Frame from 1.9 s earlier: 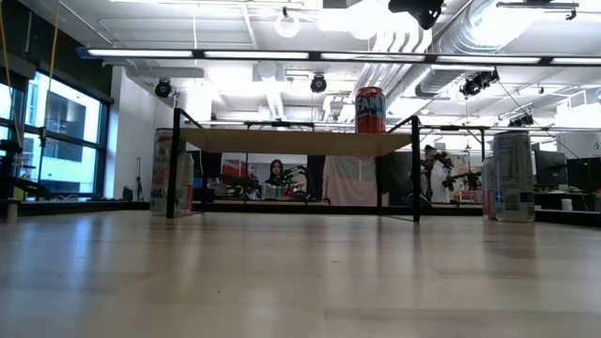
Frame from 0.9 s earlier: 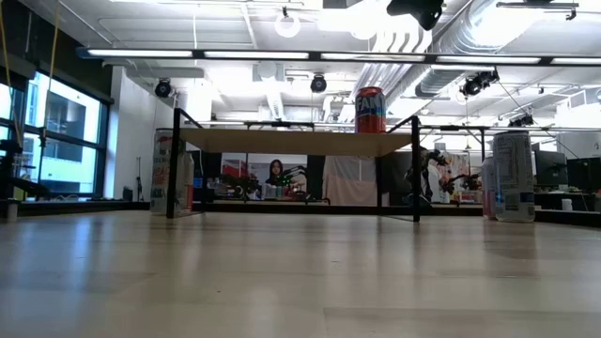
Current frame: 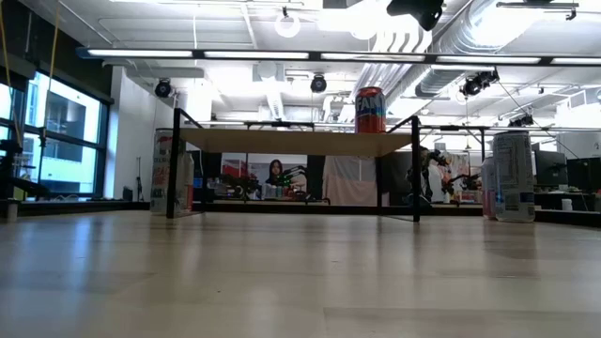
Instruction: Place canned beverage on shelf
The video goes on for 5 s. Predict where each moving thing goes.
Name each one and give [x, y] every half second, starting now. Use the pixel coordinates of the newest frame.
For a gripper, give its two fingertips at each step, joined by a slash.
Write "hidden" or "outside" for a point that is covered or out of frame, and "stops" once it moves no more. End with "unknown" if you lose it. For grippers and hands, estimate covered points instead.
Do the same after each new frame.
orange Fanta can: hidden hidden hidden hidden hidden [275, 0] [282, 6] [291, 14] [298, 21] [301, 26] [330, 36]
robot's left gripper: outside outside outside outside outside outside [266, 17]/outside [283, 37]/[286, 7] [283, 35]/[286, 5] [283, 35]/[286, 5] [264, 31]/outside
robot's right gripper: [389, 14]/[389, 14] [389, 14]/[389, 14] outside outside outside outside outside [303, 8]/[305, 37] [292, 18]/[296, 47] [293, 26]/[296, 46] [321, 40]/[319, 57]

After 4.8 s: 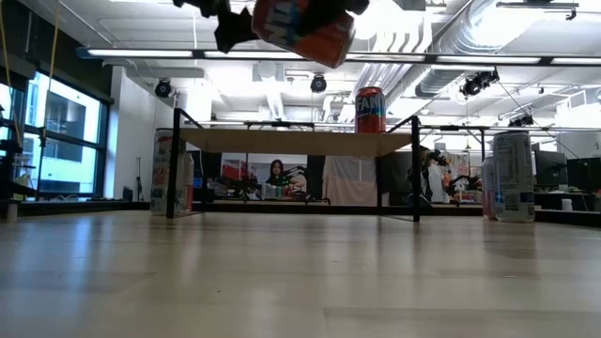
orange Fanta can: [303, 29] [393, 58] [370, 25] [333, 48] [300, 89] [295, 98] stops
robot's left gripper: [281, 34]/outside [231, 22]/outside [234, 7]/outside [233, 11]/outside [232, 23]/outside [234, 50]/[247, 15] [275, 57]/[283, 47] [285, 76]/[285, 76] [288, 74]/[288, 74] [289, 72]/[289, 72] [295, 65]/[295, 65]
robot's right gripper: [301, 34]/[302, 52] [392, 65]/[382, 82] [355, 12]/[359, 46] [301, 60]/[321, 77] [276, 97]/[300, 105] [275, 102]/[300, 110] [274, 104]/[300, 112] [274, 105]/[300, 112] [275, 106]/[300, 114] [275, 108]/[301, 114] [281, 111]/[307, 115]

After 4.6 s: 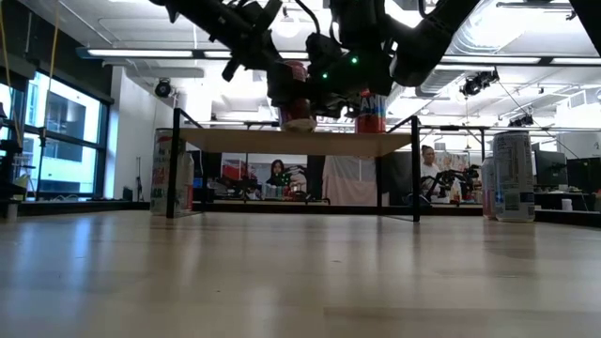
robot's left gripper: [291, 71]/[291, 71] [296, 65]/[296, 65] [295, 61]/[295, 61] [267, 15]/[267, 15] outside outside outside outside outside outside outside
robot's right gripper: [276, 108]/[303, 114] [281, 111]/[307, 115] [278, 110]/[304, 115] [278, 109]/[304, 115] [278, 109]/[304, 115] [278, 109]/[304, 115] [277, 112]/[306, 117] [275, 109]/[310, 115] [254, 23]/[279, 44] [271, 19]/[288, 48] [272, 25]/[290, 53]

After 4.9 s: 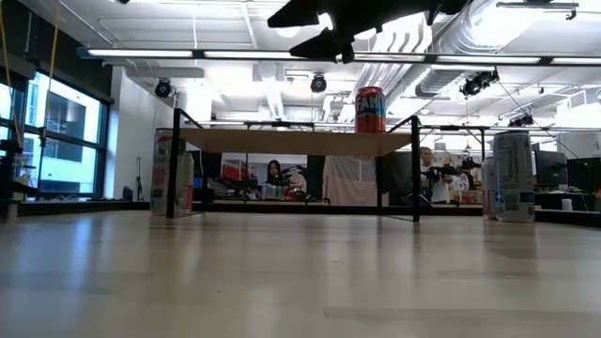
robot's right gripper: [272, 22]/[290, 50] [272, 17]/[283, 50] outside/[271, 20] [273, 16]/[285, 56] [279, 33]/[291, 70] [281, 44]/[294, 78] [284, 51]/[297, 84] stops

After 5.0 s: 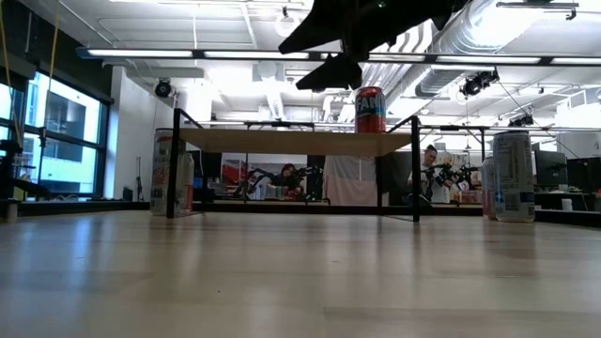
orange Fanta can: hidden [11, 27] hidden hidden hidden [275, 8] [277, 12] [277, 14] [292, 18] [361, 37] [370, 85]
robot's left gripper: outside outside [72, 20]/outside outside [262, 17]/outside [275, 41]/[279, 22] [276, 41]/[280, 23] [276, 42]/[280, 24] [273, 44]/[278, 22] [229, 41]/[235, 19] [221, 33]/outside
robot's right gripper: [284, 52]/[297, 85] [285, 52]/[297, 85] outside/[273, 17] outside outside outside outside/[298, 13] outside/[284, 9] outside/[286, 11] [355, 27]/[358, 38] [356, 77]/[374, 84]

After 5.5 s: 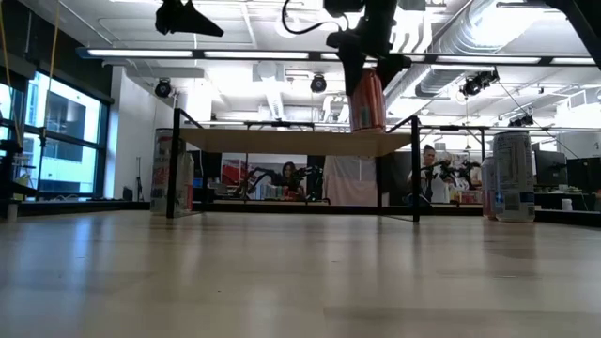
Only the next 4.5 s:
orange Fanta can: [366, 100] [362, 100] [353, 99] [350, 100] stops
robot's right gripper: [351, 95]/[372, 101] [345, 94]/[370, 101] [341, 89]/[356, 99] [336, 86]/[358, 98] [334, 85]/[356, 98] [334, 86]/[355, 98] [335, 86]/[353, 98] [333, 80]/[353, 93] [339, 48]/[351, 60] [371, 49]/[347, 61]

